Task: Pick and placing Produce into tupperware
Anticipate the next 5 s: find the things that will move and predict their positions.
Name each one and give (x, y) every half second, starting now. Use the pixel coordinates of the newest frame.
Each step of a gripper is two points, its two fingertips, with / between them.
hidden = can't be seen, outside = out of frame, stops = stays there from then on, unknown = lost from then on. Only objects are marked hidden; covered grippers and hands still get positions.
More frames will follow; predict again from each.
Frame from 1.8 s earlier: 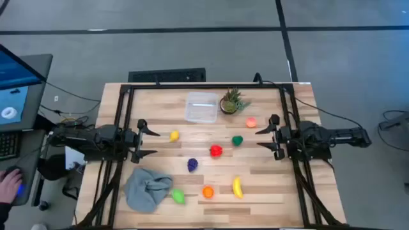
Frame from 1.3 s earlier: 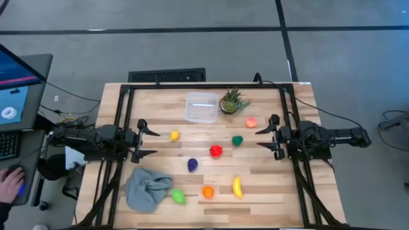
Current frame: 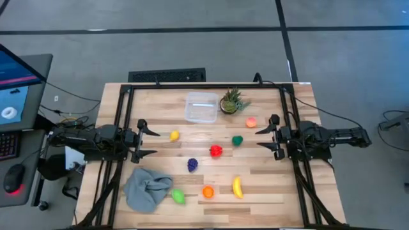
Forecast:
robot's left gripper: (161, 136)/(158, 151) (161, 136)/(158, 151) (159, 129)/(156, 140) (155, 115)/(154, 120) (152, 112)/(154, 116) (155, 117)/(157, 121) (157, 120)/(158, 124) (156, 118)/(157, 122) (157, 119)/(158, 124) (158, 123)/(158, 128) (160, 127)/(160, 133)
robot's right gripper: (257, 144)/(255, 133) (257, 144)/(255, 133) (257, 144)/(255, 133) (257, 143)/(255, 134) (263, 136)/(258, 132) (260, 131)/(257, 128) (263, 124)/(258, 123) (255, 122)/(252, 117) (255, 111)/(261, 100) (258, 117)/(263, 105) (253, 113)/(259, 103)

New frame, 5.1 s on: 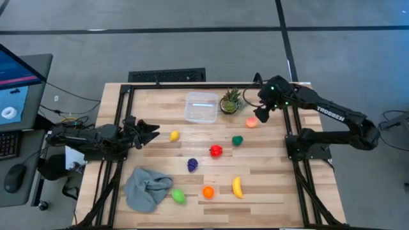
robot's left gripper: (161, 128)/(161, 134) (164, 134)/(166, 143) stops
robot's right gripper: (254, 111)/(260, 102) (255, 115)/(258, 104) (250, 123)/(251, 112) (250, 125)/(250, 114) (250, 125)/(249, 113) (250, 128)/(248, 117) (252, 129)/(250, 118) (252, 127)/(251, 119) (250, 128)/(250, 119) (247, 127)/(248, 118) (246, 128)/(247, 119)

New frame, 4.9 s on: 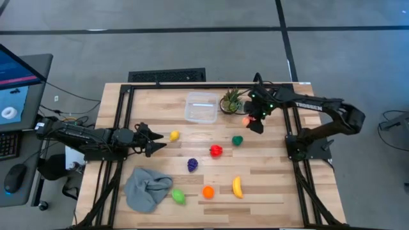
pink peach: (247, 120) (243, 124) (234, 123) (226, 121) (218, 116) (207, 114) (203, 107) (205, 99) (203, 104) stops
robot's right gripper: (247, 127)/(247, 119) (242, 131)/(243, 122) (232, 133)/(232, 124) (224, 126)/(226, 117) (213, 123)/(217, 114) (201, 117)/(207, 109) (199, 110)/(206, 102) (202, 104)/(209, 97) (198, 110)/(205, 102) stops

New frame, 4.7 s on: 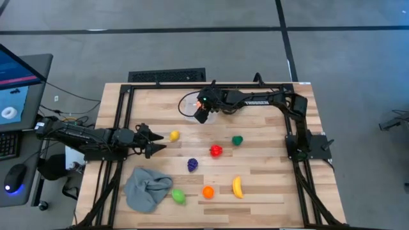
pink peach: (201, 105) (202, 106) (203, 107) (203, 109) (203, 109) (202, 109) (202, 109) (199, 114) stops
robot's right gripper: (199, 111)/(204, 104) (198, 111)/(204, 104) (198, 112)/(204, 104) (201, 115)/(207, 107) (199, 115)/(205, 108) (199, 115)/(205, 108) (199, 115)/(205, 108) (199, 116)/(205, 108) (202, 117)/(208, 108) (207, 122)/(212, 111) (212, 128)/(216, 116)

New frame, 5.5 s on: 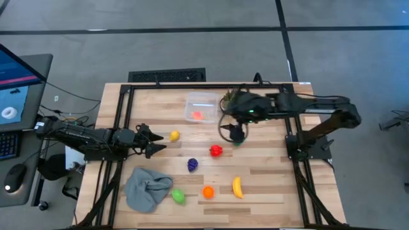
robot's right gripper: (222, 127)/(224, 113) (232, 137)/(235, 124) (232, 146)/(235, 135) (230, 151)/(231, 139) (222, 155)/(222, 143) (219, 156)/(219, 141) (217, 158)/(216, 143) (216, 155)/(216, 141) (215, 153)/(215, 139) (215, 155)/(214, 141) (213, 159)/(213, 146)

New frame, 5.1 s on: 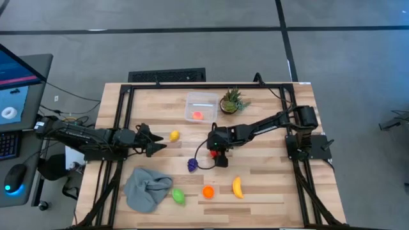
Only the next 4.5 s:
red bell pepper: (216, 151) (217, 151) (216, 148) (215, 136) (213, 122) (212, 115) (209, 111) (206, 108) (203, 104) (199, 102)
robot's right gripper: (214, 159)/(214, 146) (215, 157)/(215, 146) (214, 155)/(215, 144) (212, 143)/(213, 132) (209, 129)/(211, 119) (208, 123)/(212, 112) (204, 112)/(209, 102) (199, 113)/(205, 104) (196, 108)/(203, 100) (193, 107)/(200, 99)

